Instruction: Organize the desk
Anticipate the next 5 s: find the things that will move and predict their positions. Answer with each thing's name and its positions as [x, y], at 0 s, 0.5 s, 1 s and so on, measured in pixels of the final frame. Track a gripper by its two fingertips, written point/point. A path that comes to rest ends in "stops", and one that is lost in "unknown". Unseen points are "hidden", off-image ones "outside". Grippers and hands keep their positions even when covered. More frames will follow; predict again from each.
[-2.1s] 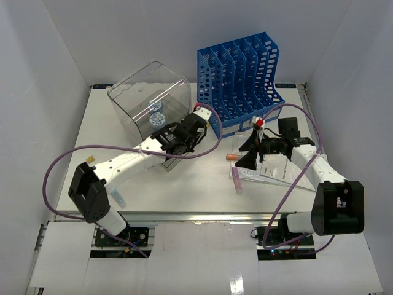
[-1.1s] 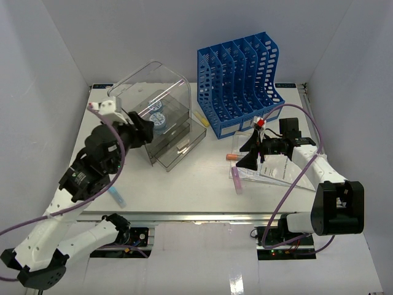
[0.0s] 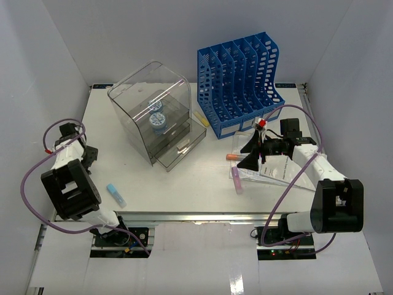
small yellow eraser: hidden hidden [90, 160] [90, 160] [93, 159] [101, 156] [119, 151] [133, 145] [141, 142] hidden hidden
robot's left gripper: [88, 174]/[93, 160] [88, 172]/[90, 160] [90, 168]/[91, 153] [88, 165]/[89, 151] [86, 159]/[87, 155] [101, 161]/[102, 157] [117, 148]/[119, 146] [130, 141]/[132, 140] [151, 132]/[153, 134] [186, 121]/[191, 123] [176, 127]/[181, 129]

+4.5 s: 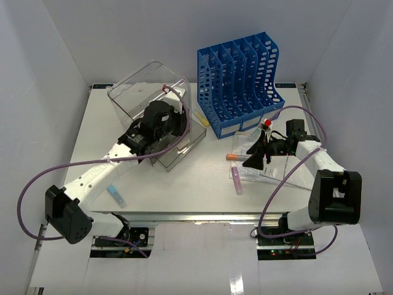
clear plastic drawer: [176, 142] [176, 142] [176, 142] [172, 139] [164, 131] [160, 126] stops
robot's left gripper: [183, 120]/[187, 122] [176, 127]/[181, 130] [179, 131]/[191, 139] [197, 154]/[198, 155] [174, 141]/[186, 149] [172, 136]/[184, 144] [175, 152]/[184, 153] [151, 149]/[167, 151] [136, 159]/[152, 159] stops
robot's right gripper: [242, 164]/[246, 153] [242, 164]/[246, 153] [242, 164]/[246, 152] [243, 164]/[246, 152] [243, 164]/[246, 152] [243, 164]/[246, 152] [241, 163]/[244, 152] [191, 155]/[199, 144] [170, 138]/[180, 138] [171, 139]/[174, 140] [169, 137]/[171, 137]

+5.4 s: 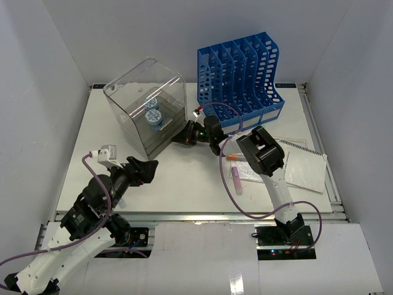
clear plastic drawer: [158, 128] [158, 128] [158, 128] [158, 128] [157, 127] [157, 127] [157, 127] [156, 127] [154, 126] [155, 126] [170, 141]
robot's left gripper: [140, 162]/[157, 160] [142, 163]/[159, 162] [144, 164]/[160, 163] [145, 162]/[162, 162] [145, 162]/[162, 162] [147, 164]/[163, 165] [145, 165]/[161, 164] [145, 164]/[161, 162] [146, 163]/[161, 161] [147, 163]/[162, 161] [149, 163]/[165, 162]
robot's right gripper: [172, 139]/[173, 139] [185, 148]/[187, 149] [174, 134]/[179, 136] [168, 136]/[172, 138] [169, 137]/[169, 137] [177, 146]/[178, 147] [171, 134]/[176, 135] [170, 132]/[173, 135] [167, 133]/[168, 134] [168, 135]/[168, 135] [180, 146]/[181, 146]

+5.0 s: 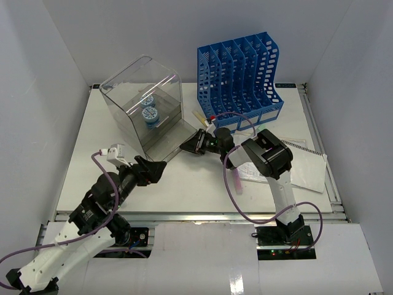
pink highlighter: [237, 180] [237, 180] [237, 180] [237, 180] [236, 181] [233, 181] [230, 181] hidden hidden [177, 140] [177, 140]
robot's left gripper: [149, 163]/[165, 162] [167, 162]/[184, 164] [183, 154]/[200, 157] [171, 159]/[187, 159] [162, 174]/[177, 171] [158, 177]/[172, 174] [154, 178]/[168, 176] [150, 179]/[163, 177] [148, 180]/[161, 179] [168, 169]/[185, 163] [176, 149]/[194, 145]
robot's right gripper: [180, 146]/[181, 146] [182, 144]/[190, 140] [220, 154]/[231, 140] [236, 184]/[246, 174] [234, 186]/[242, 177] [233, 186]/[235, 182] [216, 166]/[217, 161] [179, 146]/[177, 141] [175, 145]/[172, 129] [210, 139]/[213, 126] [213, 133]/[218, 123]

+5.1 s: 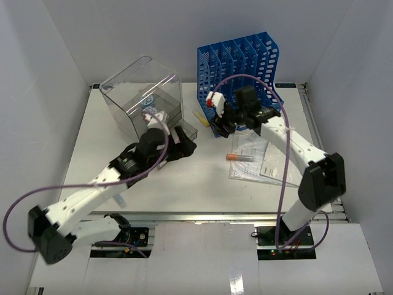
yellow highlighter: [201, 118] [201, 118] [201, 118] hidden hidden [213, 147] [211, 167] [207, 173] [199, 172] [196, 171] [186, 165]
robot's left gripper: [176, 149]/[194, 145] [147, 169]/[161, 170] [146, 175]/[160, 176] [146, 176]/[160, 177] [147, 176]/[161, 177] [156, 172]/[171, 173] [167, 177]/[181, 170] [173, 183]/[185, 171] [187, 170]/[195, 158] [193, 163]/[195, 161] [183, 154]/[185, 153]
robot's right gripper: [213, 133]/[217, 122] [193, 118]/[199, 108] [196, 121]/[202, 111] [200, 124]/[205, 116] [201, 126]/[204, 123] [215, 151]/[217, 147] [216, 171]/[219, 166] [213, 177]/[214, 173] [200, 176]/[200, 172] [196, 175]/[197, 170] [204, 174]/[206, 161]

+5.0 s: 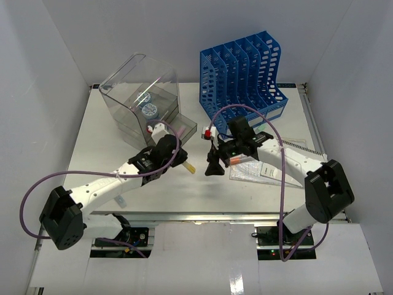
yellow highlighter: [186, 165] hidden hidden hidden [158, 144] stops
orange highlighter: [241, 159] [241, 159] [241, 159] hidden [241, 159] [241, 159] hidden hidden hidden [181, 132] [181, 132]
robot's left gripper: [182, 154]/[185, 153] [174, 128]/[177, 129] [167, 126]/[177, 130] [171, 133]/[189, 140] [158, 157]/[177, 163] [149, 162]/[168, 170] [138, 162]/[155, 167] [132, 162]/[149, 166] stops
robot's right gripper: [204, 174]/[206, 161] [215, 169]/[218, 155] [221, 165]/[226, 152] [238, 181]/[233, 163] [238, 169]/[233, 156] [236, 164]/[235, 160] [215, 157]/[213, 153] [174, 128]/[173, 123] [183, 137]/[182, 117] [236, 134]/[251, 124] [249, 136]/[262, 139]

